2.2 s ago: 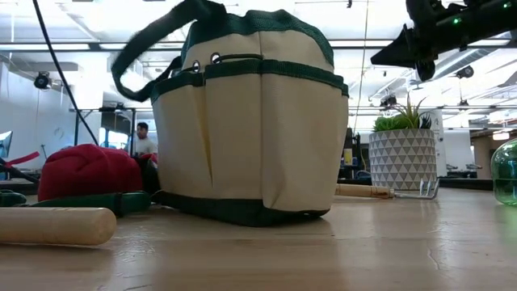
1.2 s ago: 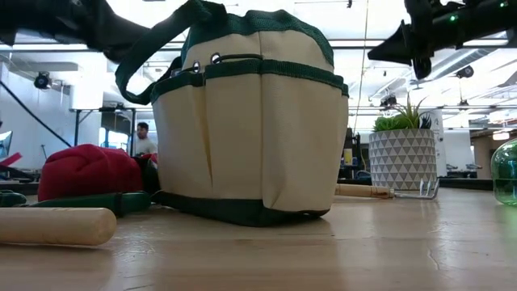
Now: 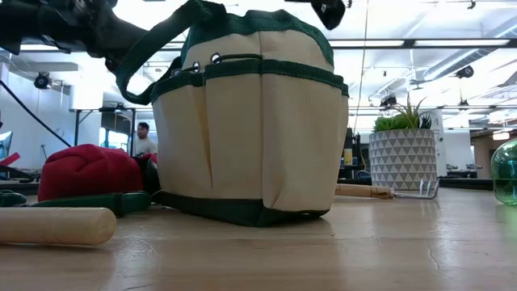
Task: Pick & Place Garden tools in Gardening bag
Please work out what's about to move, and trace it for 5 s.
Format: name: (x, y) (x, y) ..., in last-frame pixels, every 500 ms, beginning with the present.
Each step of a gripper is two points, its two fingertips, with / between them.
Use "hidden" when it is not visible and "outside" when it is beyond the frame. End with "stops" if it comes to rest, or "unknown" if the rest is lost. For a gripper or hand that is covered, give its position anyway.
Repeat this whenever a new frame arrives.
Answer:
beige and green gardening bag: (250, 121) (250, 121) (250, 121) (250, 121) (253, 121) (266, 118) (269, 119) (261, 121) stops
robot's right gripper: outside outside outside/(259, 13) (262, 16)/(264, 37) (265, 61)/(268, 76) (269, 67)/(272, 82) (271, 99)/(272, 106) (269, 73)/(269, 73) (256, 78)/(258, 81) (249, 79)/(259, 91) (255, 98)/(264, 106)

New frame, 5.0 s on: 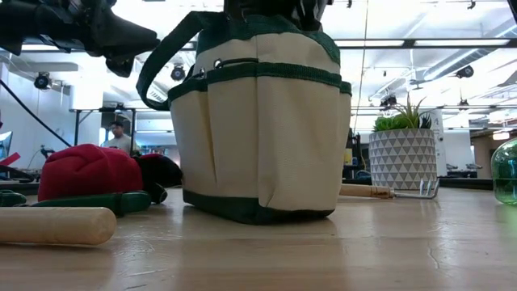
robot's left gripper: (161, 44)/(158, 38) (161, 44)/(158, 38) (161, 44)/(158, 38) (161, 45)/(158, 39) (161, 47)/(156, 42) (175, 61)/(170, 58) (185, 72)/(177, 70) (205, 64)/(205, 64) (227, 61)/(227, 61) (243, 59)/(243, 59) (247, 51)/(247, 51)
robot's right gripper: (255, 98)/(264, 106) (259, 105)/(264, 111) (251, 88)/(251, 88) (245, 49)/(245, 49) (256, 47)/(256, 47) (255, 47)/(255, 47) (254, 43)/(254, 43) (253, 39)/(253, 39) (253, 39)/(253, 39) (252, 38)/(252, 39) (249, 20)/(250, 34)

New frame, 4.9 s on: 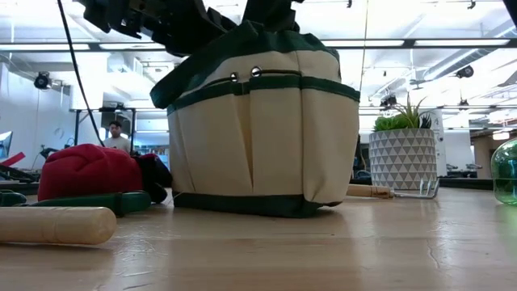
beige and green gardening bag: (263, 126) (256, 121) (269, 126) (275, 129) (275, 129) (273, 129) (273, 129) (272, 129) (272, 131) (276, 132) (281, 132)
robot's left gripper: (246, 52)/(246, 52) (255, 44)/(255, 44) (265, 48)/(265, 48) (247, 80)/(247, 80) (248, 69)/(241, 71) (255, 83)/(245, 88) (262, 112)/(250, 116) (261, 119)/(249, 125) (258, 120)/(257, 121) (263, 111)/(263, 111) (271, 94)/(271, 94)
robot's right gripper: (248, 27)/(248, 36) outside outside outside outside/(317, 6) (316, 1)/(315, 9) (323, 1)/(320, 9) (325, 2)/(322, 9) (324, 2)/(322, 7) outside/(326, 1) (329, 1)/(327, 5)

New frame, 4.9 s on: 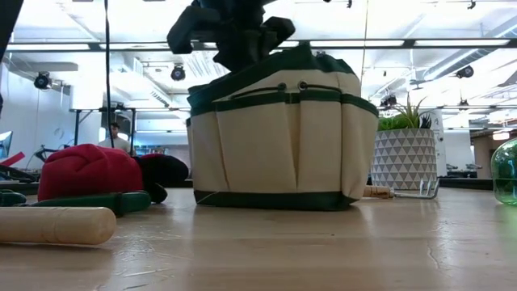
beige and green gardening bag: (280, 132) (284, 131) (288, 132) (289, 133) (284, 135) (277, 138) (271, 140) stops
robot's left gripper: (270, 94)/(269, 95) (275, 87)/(274, 87) (273, 66)/(273, 66) (273, 67)/(273, 67) (273, 67)/(273, 67) (271, 69)/(268, 69) (273, 73)/(264, 72) (267, 77)/(253, 80) (255, 67)/(243, 70) (230, 44)/(222, 45) (220, 37)/(214, 37)
robot's right gripper: outside/(326, 2) (321, 26)/(319, 29) (313, 62)/(312, 62) (304, 80)/(304, 80) (294, 84)/(294, 84) (288, 89)/(288, 89) (273, 99)/(273, 99) (271, 99)/(271, 99) (259, 95)/(259, 95) (256, 89)/(256, 89) (258, 91)/(258, 91)

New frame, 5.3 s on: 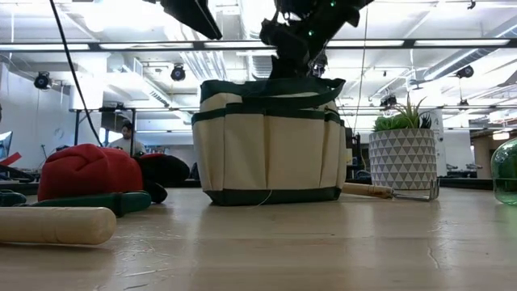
robot's left gripper: (220, 39)/(215, 39) (223, 37)/(217, 34) (209, 46)/(202, 43) (184, 38)/(180, 31) (163, 75)/(162, 66) (180, 75)/(183, 69) (183, 66)/(185, 64) stops
robot's right gripper: (262, 99)/(262, 99) (276, 108)/(276, 108) (331, 47)/(331, 47) (376, 24)/(376, 24) (397, 45)/(397, 45) (503, 5)/(503, 5) outside outside outside outside outside

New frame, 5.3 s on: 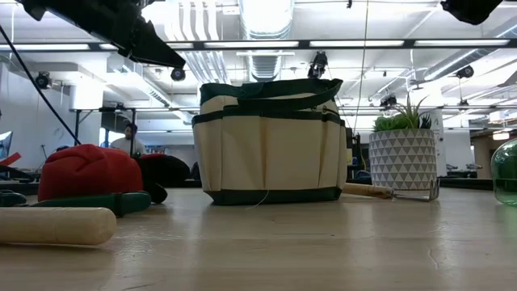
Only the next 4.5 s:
green spray bottle: (512, 168) (509, 158) (502, 112) (402, 49) (330, 32) (297, 38) (283, 52) (290, 71) (301, 87) (309, 105)
robot's right gripper: outside outside outside outside outside (362, 17)/(362, 19) (324, 10)/(323, 13) (333, 32)/(332, 34) (343, 48)/(342, 50) (352, 70)/(351, 72)

